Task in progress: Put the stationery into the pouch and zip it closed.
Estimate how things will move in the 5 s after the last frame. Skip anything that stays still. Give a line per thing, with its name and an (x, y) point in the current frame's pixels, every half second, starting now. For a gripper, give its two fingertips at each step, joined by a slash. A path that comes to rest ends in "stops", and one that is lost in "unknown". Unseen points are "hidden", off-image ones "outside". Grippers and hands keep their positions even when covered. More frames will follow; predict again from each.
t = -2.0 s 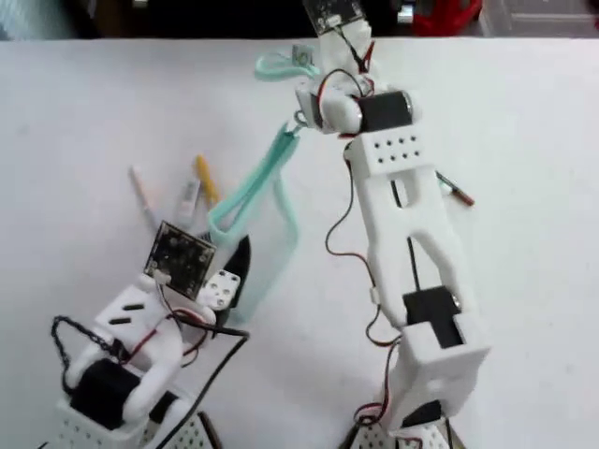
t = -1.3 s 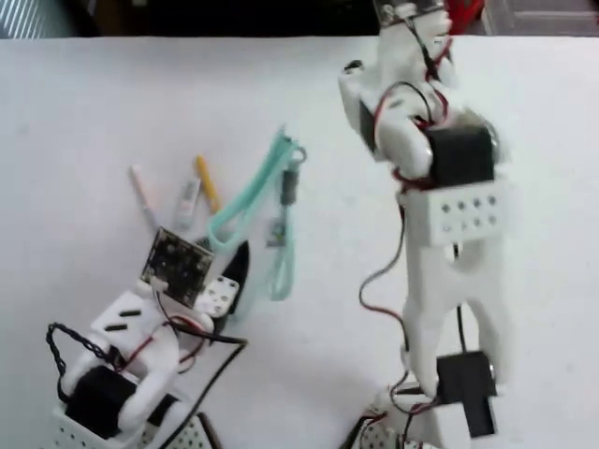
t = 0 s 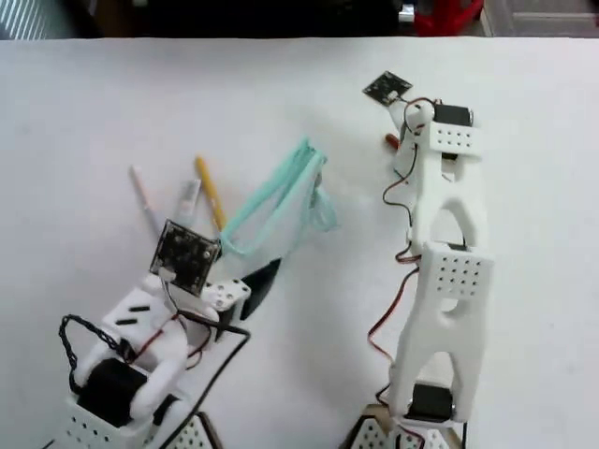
translucent pouch with teal zipper: (266, 220) (259, 217) (252, 214) (245, 210) (245, 210) (244, 210) (242, 210) stops
green and white glue stick: (415, 173) (408, 161) (401, 149) (394, 137) (389, 170) (350, 175) (288, 160) (227, 145) (204, 139) (207, 139) (209, 138)
black marker with brown cap: (430, 169) hidden hidden hidden (415, 183) stops
left gripper: (262, 247)/(281, 259) (258, 242)/(276, 253) (253, 238)/(272, 247) (249, 233)/(268, 241) (249, 233)/(268, 241) (248, 233)/(267, 242) (246, 233)/(265, 242) stops
right gripper: (402, 172)/(427, 152) (393, 159)/(418, 142) (383, 147)/(410, 131) (373, 134)/(402, 121) (368, 168)/(400, 153) (327, 172)/(361, 155) (263, 156)/(296, 138) (198, 139)/(232, 121) (177, 134)/(210, 116) (184, 136)/(215, 120) (195, 143)/(221, 130)

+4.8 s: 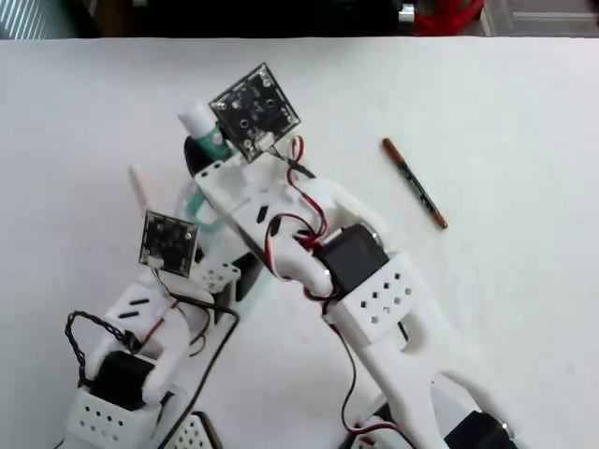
translucent pouch with teal zipper: (239, 210) (239, 208) (238, 209) (237, 209) (259, 216) (264, 217) (262, 213) stops
black marker with brown cap: (415, 183) (415, 183) (415, 183) (415, 183) hidden hidden (415, 183) (417, 182) hidden (404, 90) (344, 141)
left gripper: (243, 233)/(263, 242) (239, 232)/(264, 243) (237, 231)/(264, 244) (234, 227)/(260, 239) (247, 235)/(270, 245) (252, 239)/(273, 249) (249, 236)/(270, 245) stops
right gripper: (188, 138)/(219, 123) (205, 150)/(223, 141) (224, 159)/(235, 154) (278, 154)/(288, 150) (370, 139)/(383, 136) (384, 149)/(407, 141) (384, 161)/(411, 150) (392, 161)/(411, 151) (424, 106)/(437, 102) (392, 69)/(414, 62) (317, 121)/(339, 110)

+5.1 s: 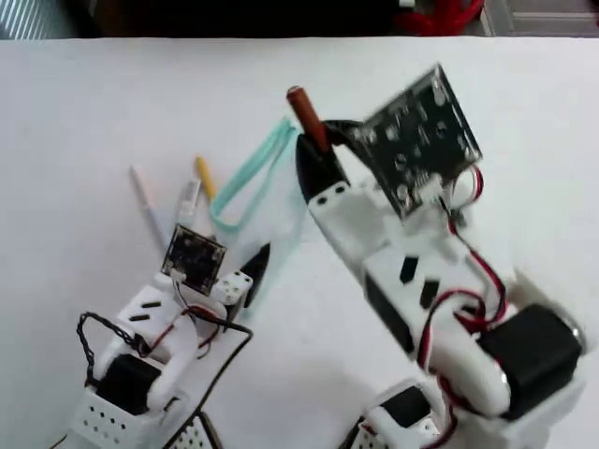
translucent pouch with teal zipper: (261, 211) (261, 211) (261, 211) (261, 211) (261, 212) (261, 211) (252, 207) (227, 200) (138, 180) (49, 161) (98, 143)
black marker with brown cap: (328, 154) (275, 119) (214, 110) (227, 130) (253, 164) hidden hidden hidden hidden hidden hidden
left gripper: (250, 234)/(271, 242) (250, 234)/(271, 242) (250, 234)/(271, 242) (250, 234)/(271, 243) (252, 236)/(273, 245) (252, 237)/(273, 248) (239, 230)/(260, 239) (213, 219)/(234, 227) (132, 198)/(152, 201) (51, 177)/(71, 175) (97, 155)/(117, 154)
right gripper: (300, 135)/(323, 123) (249, 95)/(273, 84) (189, 88)/(211, 77) (206, 110)/(226, 100) (239, 148)/(265, 135) (259, 160)/(301, 133) (302, 157)/(331, 142) (333, 159)/(353, 152) (319, 176)/(337, 171) (305, 193)/(321, 189) (304, 196)/(319, 192)

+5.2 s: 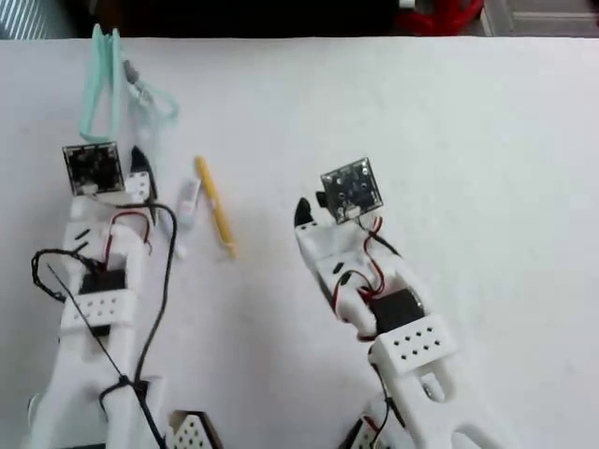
translucent pouch with teal zipper: (118, 136) (111, 133) (105, 130) (110, 127) (184, 138) (241, 162) (222, 175) (181, 205) (141, 236) (161, 215) (190, 226)
yellow pen: (215, 206) (225, 208) (235, 211) (243, 213) (256, 215) (278, 217) stops
small white eraser: (188, 203) (202, 206) (216, 209) (226, 211) (247, 214) (294, 220) (315, 222) stops
pastel pink and blue pen: (159, 210) (162, 209) (164, 208) (168, 208) (173, 210) hidden (267, 225) (257, 223) (247, 221) stops
left gripper: (116, 147)/(135, 146) (108, 144)/(127, 143) (100, 141)/(119, 140) (106, 138)/(124, 138) (180, 153)/(199, 155) (234, 177)/(253, 181) (215, 181)/(233, 185) (176, 191)/(194, 192) (137, 200)/(155, 198) (148, 184)/(170, 178) (179, 199)/(204, 198)
right gripper: (303, 197)/(318, 194) (304, 198)/(319, 195) (304, 199)/(319, 196) (304, 200)/(319, 197) (312, 197)/(327, 195) (335, 189)/(350, 187) (345, 184)/(360, 182) (323, 188)/(339, 184) (301, 192)/(317, 185) (322, 176)/(338, 170) (308, 152)/(323, 146)

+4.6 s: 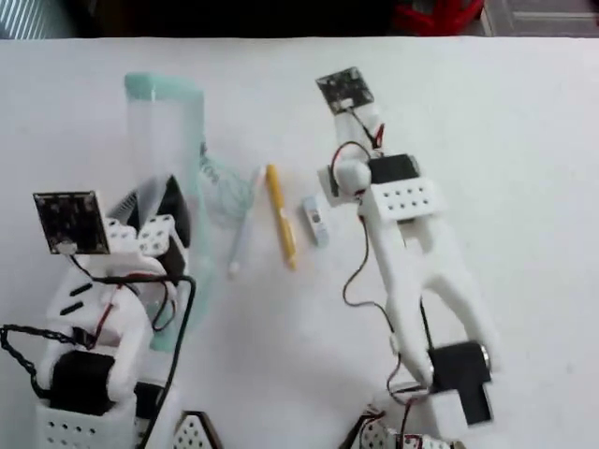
translucent pouch with teal zipper: (165, 211) (196, 230) (221, 245) (223, 246) (226, 246) (226, 250) stops
left gripper: (150, 181)/(173, 174) (186, 204)/(211, 204) (215, 222)/(241, 227) (215, 222)/(240, 227) (214, 221)/(240, 226) (218, 223)/(243, 229) stops
right gripper: (326, 173)/(342, 167) (303, 147)/(318, 141) (283, 123)/(297, 117) (273, 108)/(287, 103) (262, 93)/(277, 90) (247, 104)/(262, 98) (233, 115)/(247, 106) (229, 121)/(244, 110) (243, 118)/(258, 108) (257, 116)/(272, 106) (264, 114)/(278, 106)

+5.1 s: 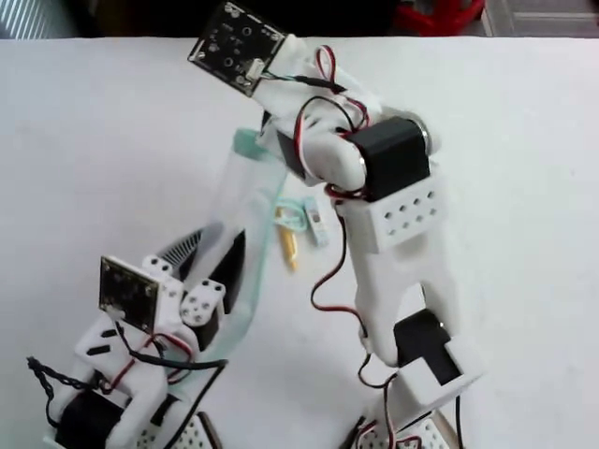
left gripper: (221, 223)/(245, 229) (217, 224)/(244, 230) (217, 224)/(245, 231) (223, 224)/(248, 232) (225, 227)/(251, 235) (226, 227)/(251, 235) (225, 227)/(249, 234) (226, 227)/(250, 235) (226, 227)/(250, 235) (227, 228)/(251, 236) (230, 231)/(254, 239)
right gripper: (266, 113)/(279, 106) (233, 180)/(245, 169) (230, 167)/(243, 156) (247, 108)/(262, 96) (226, 167)/(240, 141) (215, 203)/(234, 163) (266, 138)/(305, 63) (290, 90)/(345, 81) (267, 136)/(314, 134) (257, 143)/(294, 142) (256, 143)/(286, 143)

